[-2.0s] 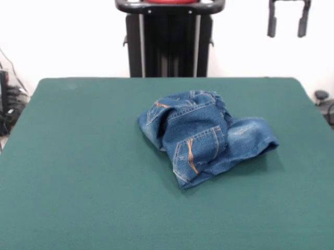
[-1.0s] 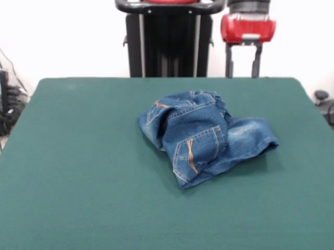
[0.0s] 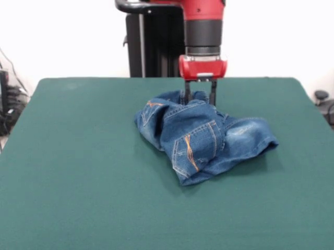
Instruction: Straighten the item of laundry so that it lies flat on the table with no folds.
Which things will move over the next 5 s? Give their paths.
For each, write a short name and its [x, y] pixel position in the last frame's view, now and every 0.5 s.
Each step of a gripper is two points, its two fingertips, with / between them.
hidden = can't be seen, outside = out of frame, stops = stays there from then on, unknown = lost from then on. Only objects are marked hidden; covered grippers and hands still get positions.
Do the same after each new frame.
gripper: [209, 107]/[192, 107] [214, 110]/[197, 112] [214, 112]/[197, 113] [217, 97]/[199, 98] [227, 82]/[207, 82] [248, 75]/[227, 76] [287, 72]/[267, 72] [291, 82]/[272, 82] [275, 96]/[256, 96] [263, 122]/[244, 122] [263, 141]/[245, 140]

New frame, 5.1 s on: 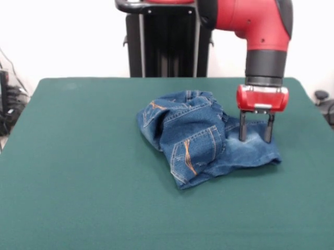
blue denim jeans: [204, 138] [205, 139] [206, 140] [207, 141] [207, 141] [207, 141] [207, 141] [207, 140] [206, 137] [206, 132] [213, 123]
gripper: [263, 143]/[245, 141] [263, 152]/[244, 150] [265, 158]/[248, 156] [258, 161]/[257, 160] [259, 160]/[257, 160] [258, 161]/[257, 161] [258, 160]/[257, 160] [258, 156]/[257, 156] [257, 145]/[256, 144] [256, 126]/[255, 126] [258, 102]/[257, 102]

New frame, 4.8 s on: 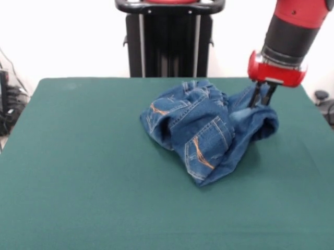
blue denim jeans: [208, 127] [222, 118] [235, 117] [226, 124] [224, 140] [223, 147] stops
gripper: [256, 113]/[255, 113] [269, 83]/[267, 83] [283, 59]/[282, 59] [293, 42]/[287, 41] [310, 37]/[286, 33] [314, 36]/[289, 32] [328, 42]/[303, 38] [303, 86]/[278, 81] [245, 126]/[222, 120] [219, 140]/[197, 135] [221, 152]/[200, 147]

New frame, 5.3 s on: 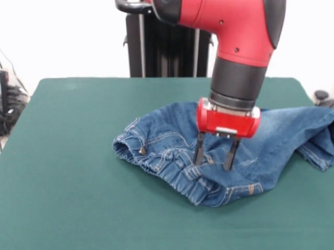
blue denim jeans: [223, 148] [224, 150] [225, 151] [225, 151] [217, 157] [207, 165] [197, 173] [194, 173] [169, 176] [134, 182] [116, 187]
gripper: [222, 169]/[200, 164] [225, 189]/[203, 185] [218, 190]/[216, 190] [217, 190]/[215, 190] [208, 204]/[206, 204] [175, 233]/[173, 232] [146, 249]/[144, 249] [140, 238]/[139, 238] [93, 207]/[92, 207] outside outside

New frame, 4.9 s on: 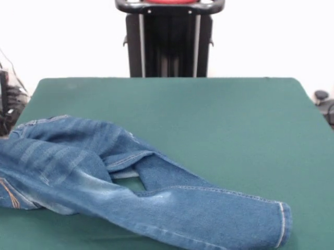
gripper: outside outside outside [3, 158]/outside [44, 145]/[18, 141] [63, 137]/[37, 134] [73, 130]/[50, 128] [85, 126]/[63, 124] [101, 127]/[79, 125] [111, 127]/[90, 125] [128, 125]/[108, 123]

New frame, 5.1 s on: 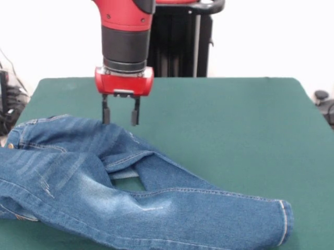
gripper: [130, 125]/[110, 123] [148, 132]/[128, 131] [156, 149]/[137, 148] [157, 154]/[139, 153] [157, 154]/[138, 152] [156, 154]/[138, 152] [150, 154]/[150, 154] [150, 154]/[150, 154] [151, 152]/[151, 152] [152, 151]/[152, 151] [154, 147]/[154, 147]

